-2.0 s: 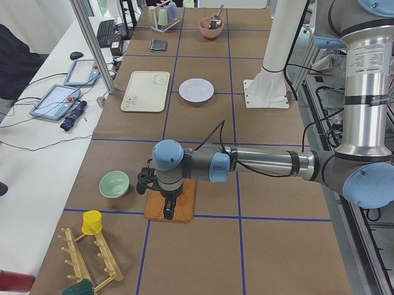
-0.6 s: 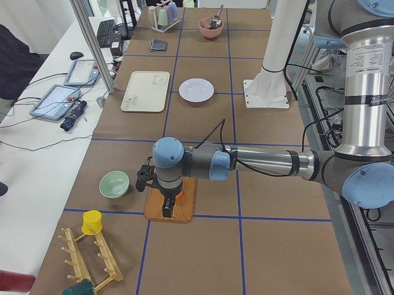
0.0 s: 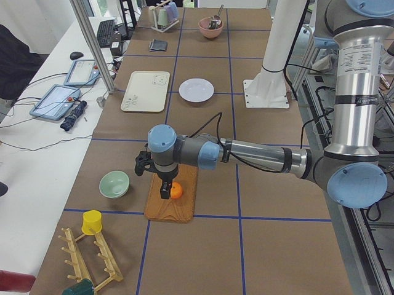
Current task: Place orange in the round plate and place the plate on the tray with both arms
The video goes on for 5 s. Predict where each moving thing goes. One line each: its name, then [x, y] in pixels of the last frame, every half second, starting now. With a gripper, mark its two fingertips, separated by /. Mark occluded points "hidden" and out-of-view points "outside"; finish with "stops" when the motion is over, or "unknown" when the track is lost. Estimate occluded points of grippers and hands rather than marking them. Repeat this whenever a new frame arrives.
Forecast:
orange: [175, 191] [175, 191] [175, 191] [175, 188] [172, 173] [169, 158] [171, 133] [187, 91] [192, 88] [196, 88] [198, 90]
robot's left gripper: [167, 196]/[172, 176] [169, 196]/[172, 177] [167, 197]/[170, 179] [170, 197]/[174, 180] [174, 199]/[178, 182] [173, 188]/[176, 175] [169, 136]/[169, 125] [191, 94]/[189, 86] [196, 90]/[193, 83] [200, 94]/[197, 87] [201, 94]/[198, 85]
robot's right gripper: [192, 1]/outside [193, 3]/outside [193, 3]/outside [193, 4]/outside [192, 4]/outside [190, 4]/[191, 1] [185, 13]/[186, 10] [182, 26]/[184, 24] [179, 34]/[181, 32] [180, 40]/[182, 39] [181, 43]/[183, 42]

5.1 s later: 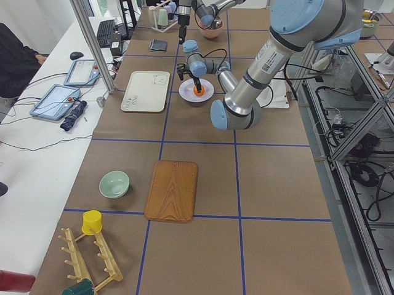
white round plate: [196, 90] [196, 90] [196, 90] [196, 90] [196, 91] [196, 91] [195, 93] [193, 94] [183, 86] [173, 78] [164, 74]
robot's left gripper: [199, 92]/[195, 83] [179, 89]/[175, 79] [165, 99]/[162, 87] [161, 106]/[159, 93] [159, 111]/[158, 98] [159, 112]/[158, 99] [159, 112]/[158, 99] [159, 112]/[158, 99] [157, 114]/[157, 101] [154, 128]/[156, 116] [151, 147]/[155, 134]
robot's right gripper: [181, 45]/[183, 44] [187, 60]/[189, 59] [190, 67]/[192, 68] [193, 73]/[196, 76] [197, 78]/[200, 81] [197, 80]/[199, 83] [197, 81]/[200, 84] [196, 83]/[198, 85] [193, 83]/[193, 83] [183, 73]/[183, 74] [165, 64]/[165, 65]

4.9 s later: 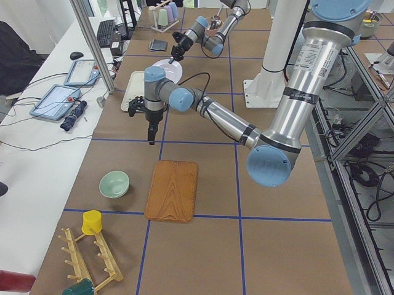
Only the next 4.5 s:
white round plate: [166, 72] [158, 78] [150, 85] stops
robot's left gripper: [152, 144]/[156, 131] [150, 149]/[154, 136] [149, 149]/[153, 136] [149, 149]/[153, 136] [148, 149]/[152, 136] [147, 151]/[152, 137] [152, 173]/[158, 156] [164, 205]/[169, 185] [177, 220]/[181, 198] [178, 221]/[182, 199]
robot's right gripper: [170, 64]/[170, 65] [157, 69]/[157, 69] [154, 75]/[154, 75] [153, 73]/[156, 75] [158, 57]/[163, 54] [173, 27]/[175, 21] [191, 9]/[191, 4] [197, 7]/[197, 3] stops

